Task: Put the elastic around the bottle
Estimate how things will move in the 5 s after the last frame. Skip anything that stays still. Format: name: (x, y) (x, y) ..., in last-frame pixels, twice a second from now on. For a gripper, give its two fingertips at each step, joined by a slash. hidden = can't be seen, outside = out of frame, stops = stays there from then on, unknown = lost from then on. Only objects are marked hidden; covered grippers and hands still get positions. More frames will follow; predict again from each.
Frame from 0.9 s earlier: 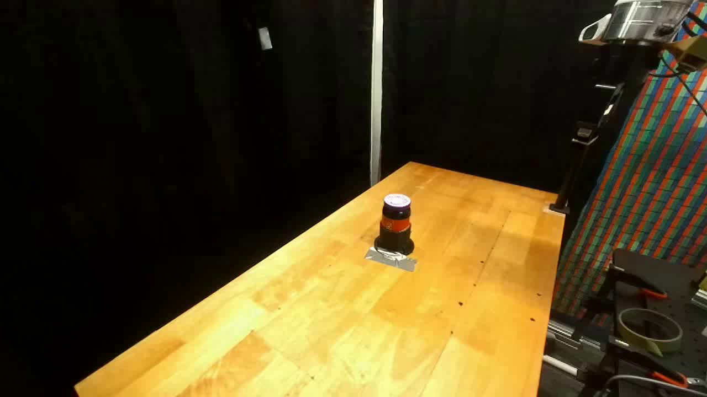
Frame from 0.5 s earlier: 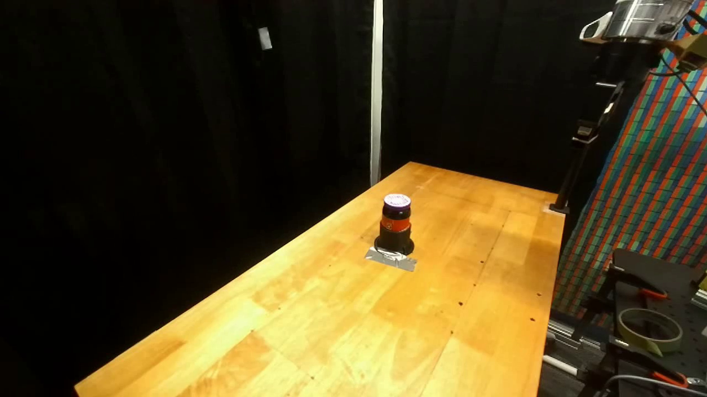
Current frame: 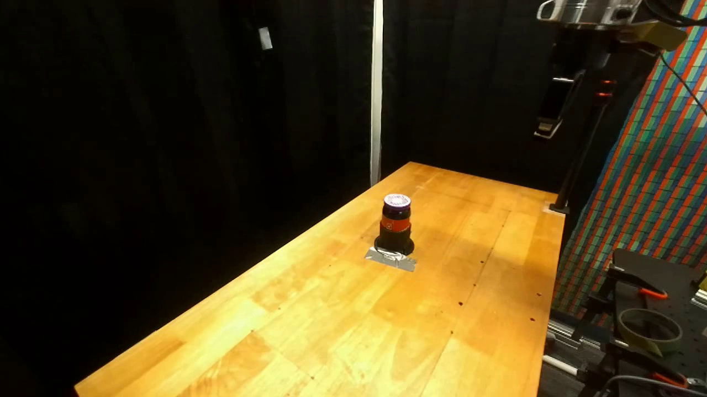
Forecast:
thin elastic band: (544, 136) (457, 159) (417, 178) (393, 192) (394, 201) (398, 205) (403, 209) stops
gripper: (551, 128)/(541, 142) (467, 143)/(456, 164) (410, 172)/(395, 190) (399, 185)/(381, 200) (398, 202)/(379, 215) (408, 201)/(389, 214) (422, 207)/(403, 219) (422, 214)/(407, 225) (419, 220)/(415, 224) (417, 217)/(417, 218) (415, 205)/(415, 206)

